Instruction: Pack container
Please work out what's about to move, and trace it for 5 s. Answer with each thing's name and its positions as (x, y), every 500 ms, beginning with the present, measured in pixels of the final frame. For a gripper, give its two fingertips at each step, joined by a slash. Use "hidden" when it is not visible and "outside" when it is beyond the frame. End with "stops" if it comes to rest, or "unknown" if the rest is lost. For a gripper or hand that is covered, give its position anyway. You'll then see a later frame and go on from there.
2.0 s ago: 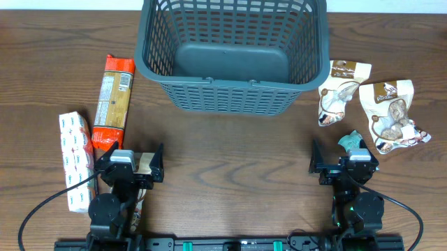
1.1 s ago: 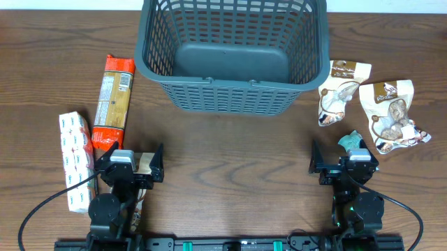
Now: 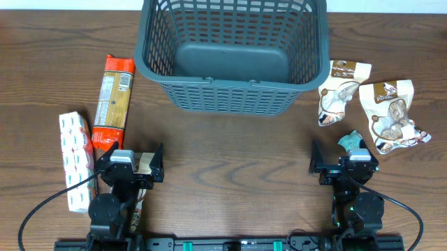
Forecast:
beige mushroom pouch: (392, 116) (392, 116) (392, 116) (392, 116) (392, 116) (392, 116) (392, 116) (391, 115) (390, 115) (389, 113) (386, 74)
robot's right gripper: (318, 142)/(357, 142) (317, 142)/(356, 141) (341, 137)/(384, 142) (404, 115)/outside (412, 106)/outside (403, 103)/(441, 101) (388, 112)/(420, 110) (391, 116)/(423, 116) (382, 121)/(409, 122) (392, 119)/(392, 119) (397, 106)/(397, 107)

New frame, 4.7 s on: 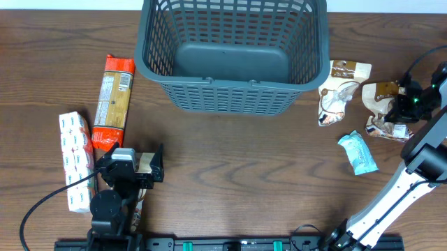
beige mushroom pouch: (388, 112) (384, 49) (314, 18) (243, 33) (236, 55) (239, 66) stops
narrow beige mushroom pouch: (340, 91) (340, 91) (340, 91) (340, 91) (340, 91) (340, 91) (340, 91) (340, 91) (339, 91) (337, 91) (363, 52)
robot's right gripper: (391, 119)/(392, 119) (422, 61)/(422, 61) outside (244, 11)/(244, 11) (244, 65)/(244, 64) (249, 29)/(264, 3) (391, 7)/(432, 22) (339, 72)/(368, 87) (326, 94)/(353, 107) (336, 97)/(336, 97) (356, 53)/(356, 53)

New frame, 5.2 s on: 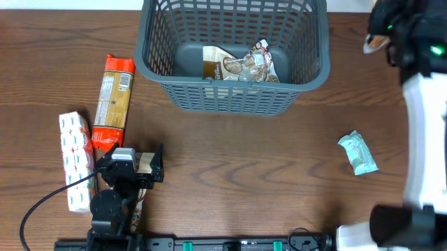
narrow beige mushroom pouch: (380, 27) (272, 25) (239, 66) (235, 79) stops
small teal packet: (358, 153) (358, 153) hidden (358, 153) (358, 153) (358, 153) (358, 153) (358, 153) (354, 146) (362, 33) (273, 33)
robot's right gripper: (386, 0)/(386, 0) (275, 28)/(276, 27) (250, 76)/(253, 64) (271, 20)/outside (391, 77)/(421, 81) (356, 143)/(381, 148) (353, 157)/(376, 157) (349, 156)/(373, 155) (355, 147)/(355, 147) (367, 26)/(367, 26) (270, 28)/(270, 28)

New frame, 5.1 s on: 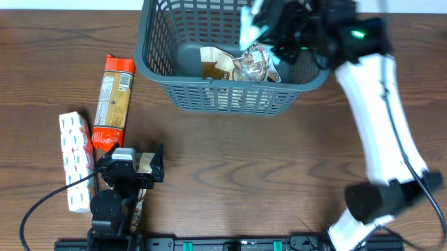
small teal packet: (256, 33) (247, 60) (246, 82) (244, 99) stops
orange-ended spaghetti pack: (113, 104) (113, 104) (113, 104) (113, 104) (113, 104) (113, 104) (113, 104) (114, 103) (115, 102) (116, 101) (85, 38)
robot's left gripper: (120, 142)/(157, 145) (120, 142)/(157, 145) (113, 145)/(151, 145) (58, 123)/(108, 114) (56, 104)/(97, 92) (68, 84)/(106, 78) (93, 89)/(125, 92) (102, 102)/(132, 105) (114, 105)/(121, 106) (113, 102)/(117, 103) (76, 37)/(80, 37)
robot's right gripper: (260, 37)/(260, 37) (247, 83)/(253, 66) (261, 26)/outside (396, 14)/(444, 17) (364, 57)/(399, 66) (351, 73)/(382, 81) stops

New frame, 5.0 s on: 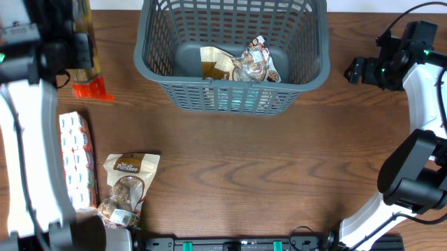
orange-ended spaghetti pack: (85, 38) (192, 17) (208, 45) (223, 71) stops
long white tissue multipack: (78, 162) hidden hidden (78, 162) (78, 162) (78, 162) (78, 162) (78, 162) (83, 159) (71, 129) (101, 80)
robot's left gripper: (76, 37)/(80, 37) (193, 9)/(195, 13) (227, 34)/(227, 37) (213, 35)/(223, 68) outside/(179, 37) (29, 115)/(86, 122) (41, 161)/(82, 148) (59, 161)/(95, 152) (80, 162)/(96, 158) (81, 139)/(86, 137) (94, 58)/(102, 60)

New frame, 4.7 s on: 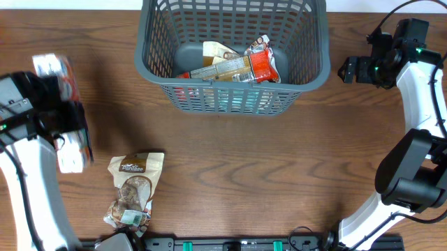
long white tissue multipack: (64, 113) (119, 63) (173, 18) (200, 30) (215, 55) (217, 66) stops
robot's left gripper: (66, 107)/(72, 106) (133, 35)/(140, 40) outside outside/(216, 3) (211, 49)/(219, 62) (200, 33)/(220, 65) (158, 1)/(193, 42) (110, 95)/(155, 123) (108, 155)/(152, 163) (129, 173)/(167, 172) (122, 181)/(159, 176)

